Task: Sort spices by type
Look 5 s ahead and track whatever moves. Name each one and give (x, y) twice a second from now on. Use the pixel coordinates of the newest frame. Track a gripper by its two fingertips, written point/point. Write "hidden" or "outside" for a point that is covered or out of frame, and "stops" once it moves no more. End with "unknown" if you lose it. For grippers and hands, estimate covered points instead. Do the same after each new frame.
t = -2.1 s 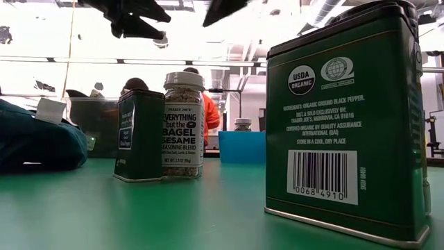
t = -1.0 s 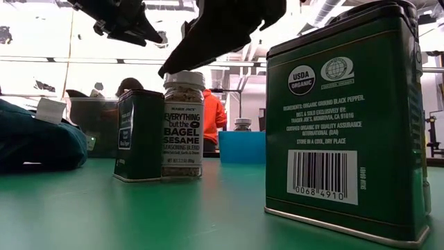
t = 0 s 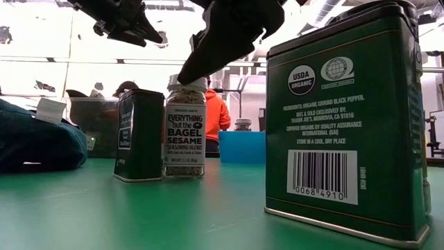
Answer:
everything bagel seasoning jar: (185, 126) (187, 126) (193, 125) (216, 80) (234, 88) (243, 128) (246, 134) (249, 138) stops
robot's right gripper: (178, 81)/(173, 88) (181, 91)/(176, 97) (179, 104)/(175, 107) (221, 45)/(220, 47) (237, 89)/(241, 86) (241, 116)/(245, 114) (242, 120)/(247, 118) (245, 115)/(249, 114) (271, 87)/(266, 91) (316, 54)/(295, 68) outside

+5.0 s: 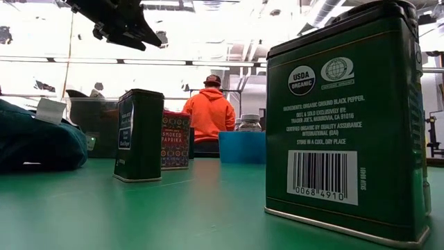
black-lidded glass spice jar: (382, 113) (382, 113) (382, 113) hidden hidden hidden (406, 78) hidden hidden hidden hidden
robot's right gripper: outside outside outside/(320, 21) (437, 19)/(324, 50) (417, 52)/(314, 71) (420, 69)/(332, 82) outside/(385, 70) (357, 53)/(337, 56) (328, 58)/(332, 57) (333, 98)/(340, 95) (336, 130)/(343, 128)

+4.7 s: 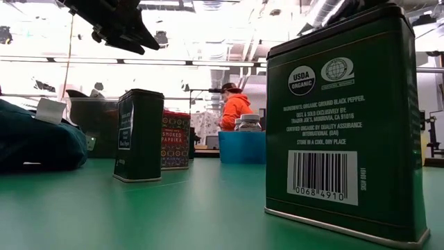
robot's left gripper: (146, 51)/(160, 48) (146, 51)/(160, 48) (147, 51)/(160, 47) (147, 51)/(160, 47) (147, 51)/(161, 46) (148, 52)/(161, 46) (169, 80)/(179, 71) (160, 118)/(166, 117) (154, 128)/(157, 130) (179, 103)/(182, 103) (216, 66)/(221, 60)
robot's right gripper: (335, 112)/(343, 110) (335, 134)/(343, 132) (334, 126)/(343, 123) (328, 82)/(338, 82) (327, 70)/(336, 71) (321, 64)/(328, 67) (322, 48)/(323, 56) (318, 39)/(317, 49) (315, 35)/(315, 45) (314, 43)/(316, 50) (312, 54)/(315, 58)

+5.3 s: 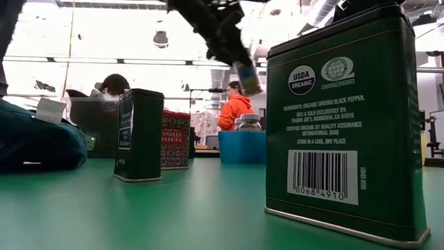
blue-labeled glass spice jar: (246, 73) hidden hidden (287, 56) (288, 55) (290, 54) (299, 45) (314, 31) (291, 8) (275, 12) (277, 14)
robot's left gripper: (245, 69)/(251, 66) (280, 77)/(287, 74) (280, 70)/(284, 68) (281, 54)/(281, 50) (287, 49)/(286, 45) (281, 53)/(283, 49) (263, 36)/(267, 28) (270, 65)/(278, 59) (283, 47)/(293, 33) (285, 41)/(296, 27) (287, 40)/(293, 31)
robot's right gripper: (311, 55)/(315, 59) (321, 43)/(322, 51) (317, 61)/(321, 63) (294, 53)/(300, 53) (278, 71)/(286, 69) (277, 71)/(282, 70) (288, 57)/(294, 59) (304, 43)/(308, 48) (279, 13)/(284, 20) (264, 17)/(269, 24) (264, 18)/(270, 27)

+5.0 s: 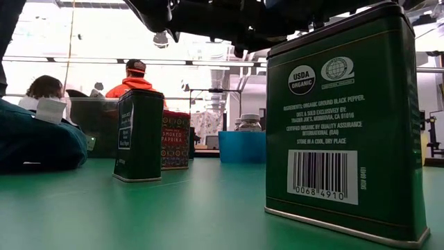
blue-labeled glass spice jar: (277, 14) (279, 11) (279, 12) (279, 13) (280, 14) (286, 16) (292, 17) hidden hidden hidden hidden
robot's left gripper: (287, 40)/(293, 31) (287, 40)/(293, 31) (287, 42)/(293, 33) (286, 45)/(293, 36) (287, 44)/(293, 35) (286, 46)/(293, 37) (277, 52)/(289, 42) (251, 51)/(263, 45) (235, 70)/(245, 66) (229, 45)/(237, 38) (228, 51)/(236, 45)
robot's right gripper: (264, 18)/(270, 27) (268, 11)/(273, 21) (266, 14)/(271, 25) outside/(269, 6) outside/(270, 0) outside/(270, 1) outside/(274, 9) (297, 51)/(306, 52) (312, 88)/(324, 87) (311, 102)/(322, 101) (305, 118)/(316, 115)

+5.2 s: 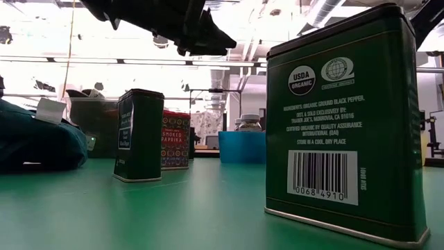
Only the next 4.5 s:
robot's left gripper: (227, 52)/(235, 46) (226, 56)/(234, 49) (225, 61)/(231, 57) (197, 71)/(201, 66) (179, 75)/(178, 58) (165, 75)/(173, 56) (174, 101)/(182, 96) (173, 109)/(182, 105) (169, 121)/(179, 119) (164, 136)/(168, 136)
robot's right gripper: (305, 123)/(317, 120) (309, 129)/(322, 127) (306, 102)/(318, 102) (296, 56)/(300, 63) (297, 49)/(300, 56) (296, 44)/(299, 53) stops

